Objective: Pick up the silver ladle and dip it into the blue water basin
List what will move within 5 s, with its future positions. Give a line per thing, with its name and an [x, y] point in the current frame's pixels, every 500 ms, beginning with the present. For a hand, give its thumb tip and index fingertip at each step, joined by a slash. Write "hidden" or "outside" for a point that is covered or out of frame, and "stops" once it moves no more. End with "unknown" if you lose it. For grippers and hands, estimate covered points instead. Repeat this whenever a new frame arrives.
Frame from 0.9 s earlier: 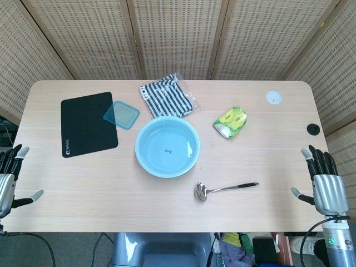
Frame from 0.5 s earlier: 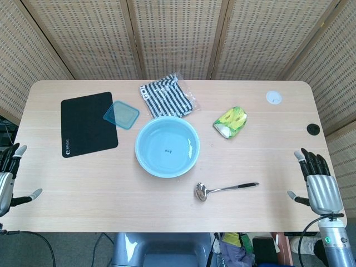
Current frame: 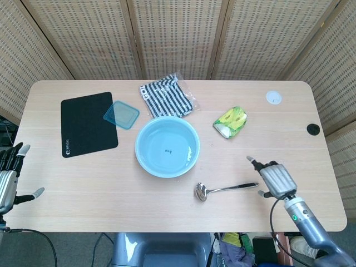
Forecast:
silver ladle with black handle: [224, 190] [224, 190] [224, 190] [224, 190] [224, 190] [224, 189] [224, 191] [233, 193] [236, 187] [225, 161] [206, 139]
left robot hand: [44, 188]/[29, 145] [46, 188]/[32, 145] [46, 189]/[34, 146] [47, 189]/[35, 146] [46, 189]/[34, 146] [47, 190]/[35, 146] [48, 190]/[36, 147] [49, 190]/[38, 147] stops
right robot hand: [259, 192]/[248, 157] [246, 189]/[236, 169] [245, 194]/[236, 180] [243, 190]/[238, 181] [242, 190]/[239, 183] [243, 190]/[238, 182] [243, 190]/[241, 185] [252, 191]/[251, 185] [256, 184]/[254, 178] [246, 158]/[244, 152] [225, 135]/[222, 130]

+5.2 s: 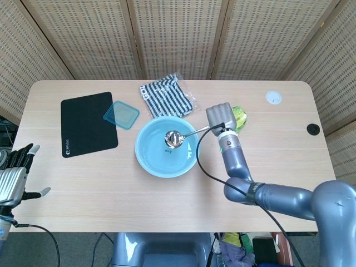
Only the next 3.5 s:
silver ladle with black handle: [197, 132] [189, 131] [186, 131] [181, 134] [182, 143] [187, 145] [190, 144] [188, 142]
right robot hand: [215, 128]/[211, 123] [203, 125]/[199, 121] [196, 126]/[193, 122] [191, 130]/[189, 125] [192, 138]/[189, 133] [198, 140]/[194, 136] [202, 139]/[198, 135] [202, 138]/[198, 134]

